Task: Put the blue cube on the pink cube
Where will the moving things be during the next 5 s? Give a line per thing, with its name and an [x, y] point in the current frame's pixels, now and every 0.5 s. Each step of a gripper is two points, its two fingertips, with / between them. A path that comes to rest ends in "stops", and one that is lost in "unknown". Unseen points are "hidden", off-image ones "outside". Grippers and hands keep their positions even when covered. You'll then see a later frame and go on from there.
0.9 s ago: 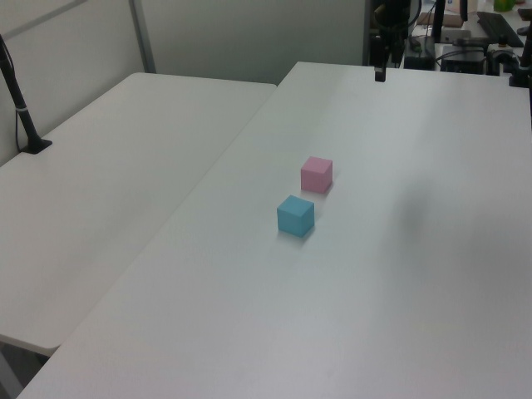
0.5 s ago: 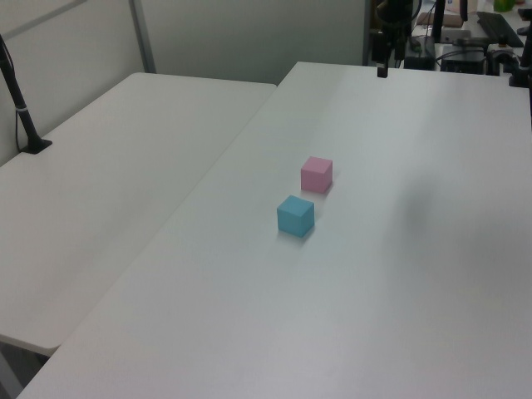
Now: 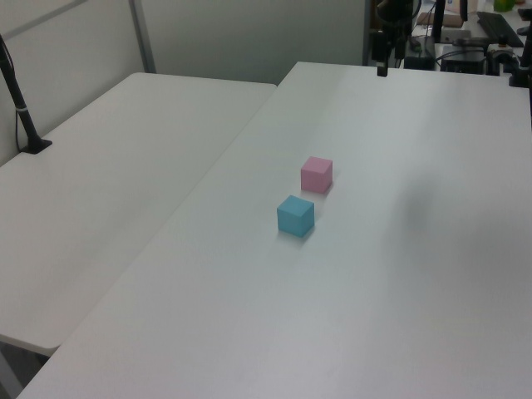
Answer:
blue cube: [296, 216] [296, 216] [296, 216] [296, 216] [296, 216] [297, 215] [291, 193] [299, 156] [310, 153] [317, 155] [317, 155]
gripper: [399, 60]/[383, 76] [383, 73]/[367, 88] [349, 127]/[330, 144] [324, 188]/[302, 206] [315, 199]/[292, 217] [309, 204]/[291, 220] [296, 190]/[285, 203] [305, 144]/[295, 156] [323, 140]/[315, 152] [327, 126]/[313, 146] [366, 69]/[350, 88]

